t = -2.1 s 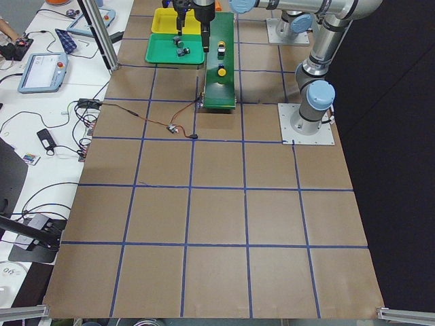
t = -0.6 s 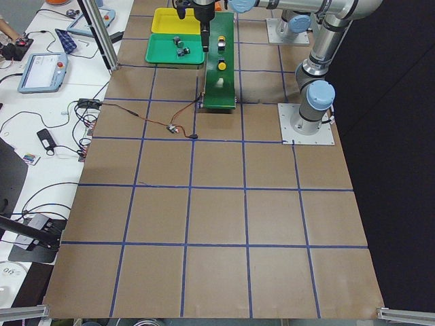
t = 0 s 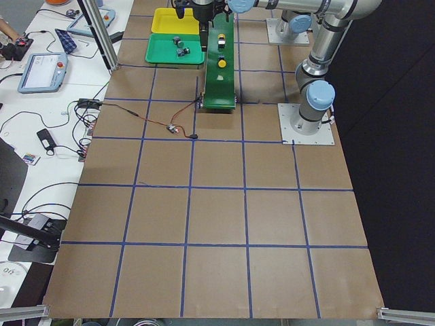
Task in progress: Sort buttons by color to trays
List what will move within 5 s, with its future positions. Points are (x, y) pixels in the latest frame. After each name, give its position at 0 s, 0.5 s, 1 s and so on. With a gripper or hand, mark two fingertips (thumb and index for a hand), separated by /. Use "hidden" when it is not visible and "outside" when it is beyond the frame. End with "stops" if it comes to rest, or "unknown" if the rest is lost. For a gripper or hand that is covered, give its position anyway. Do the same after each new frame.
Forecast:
yellow push button with black body: (222, 41) (222, 39) (222, 37) (222, 35) (222, 32) (221, 29) hidden hidden (186, 23) stops
yellow push button with black body: (222, 62) (222, 60) (222, 58) (222, 56) (222, 53) (222, 51) (222, 49) (222, 47) (222, 45) stops
robot's right gripper: (214, 28)/(227, 24) (215, 34)/(229, 29) (217, 36)/(230, 31) (218, 38)/(230, 32) (220, 39)/(230, 34) (220, 35)/(226, 32) (209, 25)/(214, 23) (191, 18)/(195, 15) (184, 19)/(192, 14) (195, 7)/(205, 0) (214, 6)/outside

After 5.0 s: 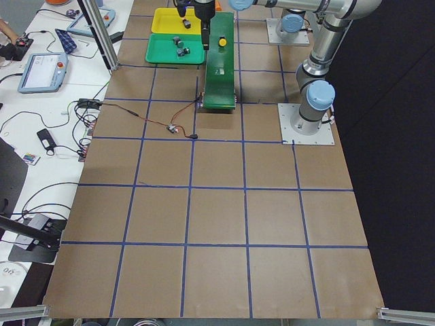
yellow push button with black body: (222, 41) (223, 39) (223, 37) (223, 35) (223, 33) (223, 32) (223, 27) (215, 24) (196, 23) (178, 23) (176, 22)
robot's right gripper: (213, 4)/outside (220, 16)/(232, 10) (218, 24)/(230, 19) (218, 27)/(230, 22) (217, 30)/(229, 25) (218, 31)/(230, 27) (221, 32)/(226, 30) (210, 19)/(214, 17) (185, 13)/(189, 11) (179, 15)/(189, 10) outside

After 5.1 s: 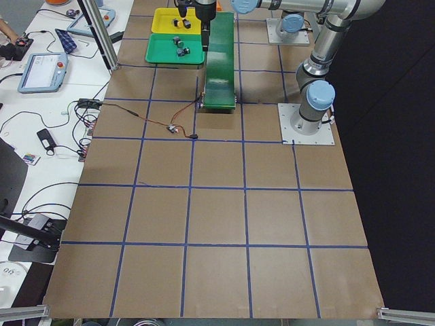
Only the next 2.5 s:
human hand: (19, 39)/(18, 43) (13, 39)/(11, 44) (9, 39)/(7, 44) (8, 40)/(6, 45) (6, 42)/(3, 46) (4, 44)/(2, 48)

